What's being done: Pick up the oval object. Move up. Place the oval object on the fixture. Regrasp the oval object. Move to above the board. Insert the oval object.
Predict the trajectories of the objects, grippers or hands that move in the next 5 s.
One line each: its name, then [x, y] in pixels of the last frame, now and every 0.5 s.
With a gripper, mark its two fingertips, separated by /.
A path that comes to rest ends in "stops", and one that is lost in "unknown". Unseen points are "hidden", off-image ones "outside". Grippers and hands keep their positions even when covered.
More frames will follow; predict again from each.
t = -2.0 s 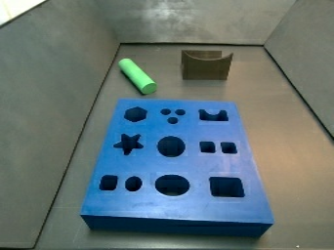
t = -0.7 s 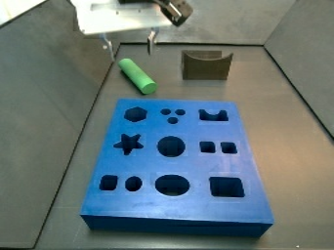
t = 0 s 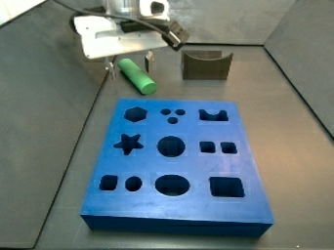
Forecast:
green oval peg: [137, 76] [133, 77] [133, 78] [134, 78] [135, 71] [134, 56] [133, 39] [134, 24] [139, 15] [150, 11] [170, 17]
gripper: [147, 73]/[118, 80] [142, 79]/[125, 83] [140, 80]/[127, 83] [142, 80]/[129, 83] [143, 76]/[130, 79] [141, 61]/[127, 64] [141, 46]/[126, 49] [139, 24]/[123, 27] [142, 13]/[125, 15] [161, 19]/[145, 20] [179, 23]/[163, 23]

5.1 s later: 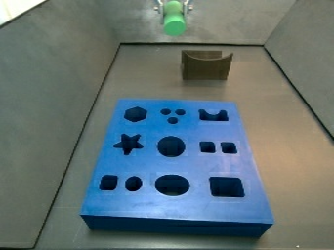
green oval peg: [174, 18] [192, 2] [201, 0] [208, 2] [210, 17] [210, 35] [210, 50] [208, 54] stops
gripper: [183, 24]/[167, 24] [200, 11]/[184, 12] [211, 7]/[195, 8] [221, 7]/[204, 7] [219, 16]/[203, 17] [216, 42]/[202, 42] [216, 58]/[202, 58] [226, 55]/[195, 55] [231, 32]/[198, 32] [226, 19]/[191, 18] [207, 19]/[172, 18]

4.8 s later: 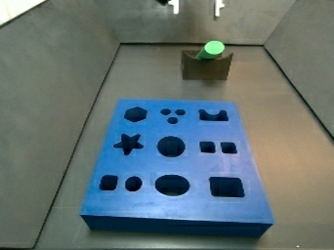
gripper: [215, 19]/[180, 18] [196, 19]/[161, 18] [181, 53]/[147, 48] [178, 59]/[150, 47] [175, 60]/[155, 41] [173, 62]/[161, 35] [167, 61]/[166, 28] [162, 60]/[167, 26] [162, 60]/[165, 26] [171, 60]/[172, 25] [189, 60]/[189, 26]

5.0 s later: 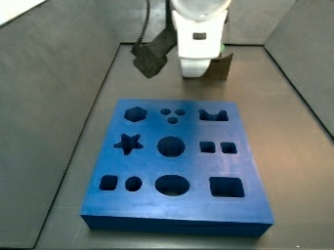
green oval peg: [208, 54] hidden [208, 54] hidden hidden [207, 0] [185, 0] [172, 1] [166, 2] [161, 4] [156, 12]
gripper: [189, 60]/[189, 26] [200, 60]/[201, 26] [208, 54]/[209, 34] [207, 35]/[208, 18] [206, 8]/outside outside outside outside outside outside outside

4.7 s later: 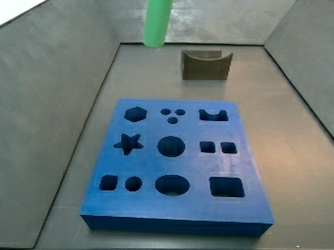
green oval peg: [159, 4] [154, 17] [150, 29] [146, 41] [147, 51] [148, 61] [148, 69] [155, 88] [158, 102] [167, 113] [176, 124]
gripper: outside outside outside outside [162, 11]/[119, 6] [153, 24]/[123, 14] [140, 38]/[129, 22] [142, 66]/[145, 46] [142, 87]/[149, 65] [158, 103]/[162, 82] [169, 111]/[170, 90]

